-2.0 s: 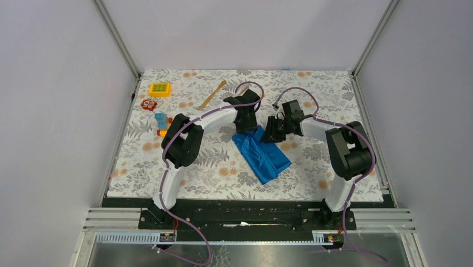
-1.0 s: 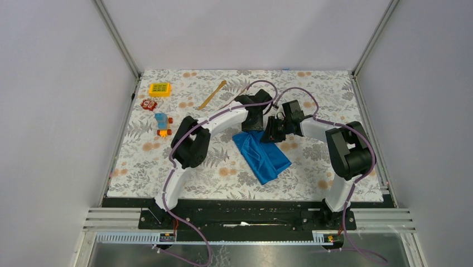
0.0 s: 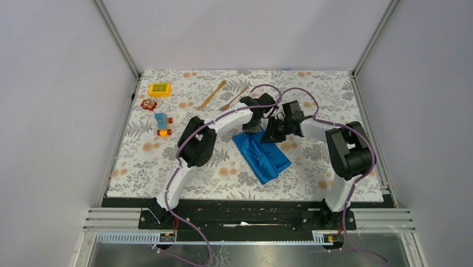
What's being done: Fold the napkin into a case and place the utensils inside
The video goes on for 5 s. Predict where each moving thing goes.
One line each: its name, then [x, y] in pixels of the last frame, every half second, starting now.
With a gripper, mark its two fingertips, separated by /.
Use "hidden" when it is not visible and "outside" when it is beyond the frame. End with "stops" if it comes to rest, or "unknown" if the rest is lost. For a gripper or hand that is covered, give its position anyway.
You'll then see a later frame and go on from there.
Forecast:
robot's left gripper: [249, 133]/[249, 133] [242, 134]/[242, 134] [238, 141]/[238, 141] [237, 143]/[237, 143] [234, 144]/[234, 145] [231, 138]/[241, 139] [228, 139]/[242, 139] [240, 137]/[244, 137] [242, 141]/[243, 140] [239, 139]/[240, 139] [238, 139]/[244, 138]

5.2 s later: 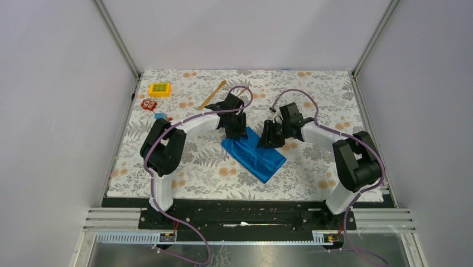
robot's left gripper: [240, 139]/[247, 138] [240, 138]/[250, 137] [234, 141]/[236, 140] [235, 147]/[235, 147] [235, 147]/[235, 147] [236, 143]/[242, 141] [238, 146]/[239, 145] [239, 137]/[247, 137] [239, 156]/[258, 159] [256, 171]/[270, 174] [260, 173]/[266, 175]
robot's right gripper: [257, 146]/[263, 147] [260, 158]/[264, 159] [256, 155]/[262, 155] [232, 161]/[240, 162] [241, 178]/[247, 180] [262, 152]/[271, 156] [274, 147]/[281, 149] [264, 170]/[270, 172] [280, 153]/[294, 159] [287, 157]/[303, 165] [284, 158]/[301, 165]

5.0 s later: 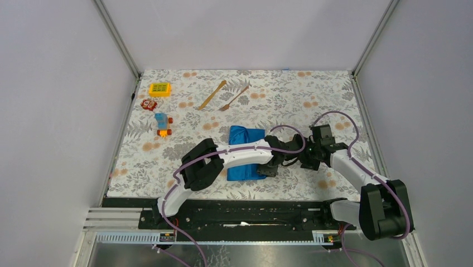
blue napkin: [246, 154] [242, 154] [242, 155] [242, 156] [247, 158] [251, 159] [253, 159] [255, 157] stops
robot's left gripper: [260, 174]/[265, 175] [258, 173]/[258, 173] [258, 173]/[258, 173] [259, 174]/[259, 174] [262, 175]/[262, 175] [264, 177]/[274, 178] [248, 147]/[249, 147] [247, 152]/[247, 152] [250, 150]/[250, 150] [250, 149]/[250, 149] [244, 154]/[251, 152]
robot's right gripper: [284, 158]/[300, 165] [272, 157]/[285, 164] [259, 145]/[267, 154] [260, 143]/[263, 146] [260, 143]/[263, 147] [263, 143]/[263, 143] [266, 143]/[266, 143] [265, 142]/[265, 142] [255, 141]/[255, 141] [253, 141]/[253, 141] [263, 138]/[263, 138]

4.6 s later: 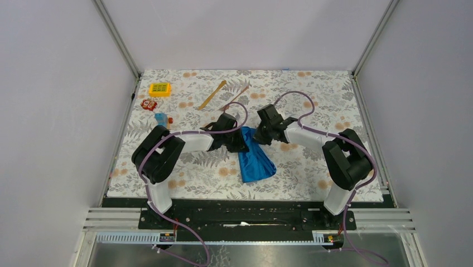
robot's left gripper: [248, 150]/[248, 150] [246, 155]/[256, 153] [256, 167]/[269, 168] [259, 174]/[273, 175] [271, 174]/[285, 177] [271, 176]/[278, 178] [272, 176]/[272, 176] [268, 174]/[268, 174] [267, 175]/[267, 175] [269, 176]/[269, 176] [272, 178]/[279, 180]
robot's right gripper: [254, 140]/[254, 140] [263, 138]/[263, 138] [265, 142]/[277, 148] [269, 167]/[275, 170] [275, 160]/[289, 168] [291, 159]/[304, 169] [282, 157]/[294, 166] [267, 152]/[275, 162] [266, 150]/[270, 155] [268, 149]/[269, 150] [272, 149]/[272, 149]

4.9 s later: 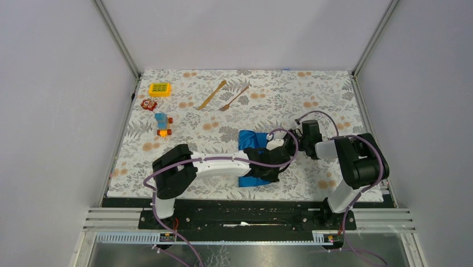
robot's left gripper: [273, 178]/[276, 178] [256, 158]/[261, 157] [258, 153]/[259, 153] [261, 151]/[261, 151] [250, 153]/[255, 150] [242, 159]/[244, 158] [246, 161]/[247, 160] [239, 158]/[247, 155] [243, 158]/[254, 155] [244, 158]/[248, 157] [244, 159]/[248, 158]
robot's right gripper: [271, 150]/[271, 150] [276, 149]/[276, 149] [274, 145]/[274, 145] [260, 144]/[260, 144] [259, 143]/[259, 143] [257, 143]/[257, 143] [254, 145]/[254, 145] [253, 145]/[253, 145] [251, 145]/[251, 145] [244, 144]/[255, 147] [251, 130]/[263, 132]

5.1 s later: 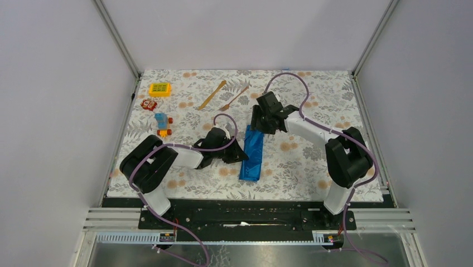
blue napkin: [252, 153] [253, 154] [258, 158] [259, 159] [260, 159] stops
robot's left gripper: [245, 159]/[248, 158] [246, 161]/[249, 159] [251, 166]/[256, 164] [240, 139]/[245, 138] [244, 141]/[247, 141] [243, 138]/[250, 140] [245, 138]/[246, 138] [246, 138]/[248, 139] [244, 135]/[247, 136] [245, 139]/[248, 140] [247, 139]/[249, 140]
robot's right gripper: [251, 129]/[262, 131] [252, 130]/[257, 131] [253, 134]/[253, 134] [254, 134]/[254, 134] [253, 134]/[253, 134] [253, 134]/[253, 134] [252, 134]/[252, 134] [249, 140]/[249, 140] [252, 137]/[252, 137] stops

